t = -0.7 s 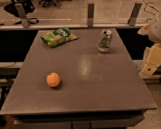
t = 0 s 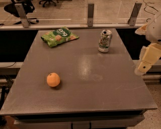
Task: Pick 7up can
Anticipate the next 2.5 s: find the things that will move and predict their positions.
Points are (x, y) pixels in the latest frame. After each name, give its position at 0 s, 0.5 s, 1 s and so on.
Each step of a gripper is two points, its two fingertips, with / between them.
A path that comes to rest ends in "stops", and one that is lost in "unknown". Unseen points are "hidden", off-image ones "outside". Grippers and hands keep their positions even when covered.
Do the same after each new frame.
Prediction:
robot gripper: (138, 73)/(136, 32) (124, 65)/(127, 31) (111, 56)/(119, 29) (107, 50)/(114, 30) (102, 44)/(109, 31) (99, 40)/(106, 31)

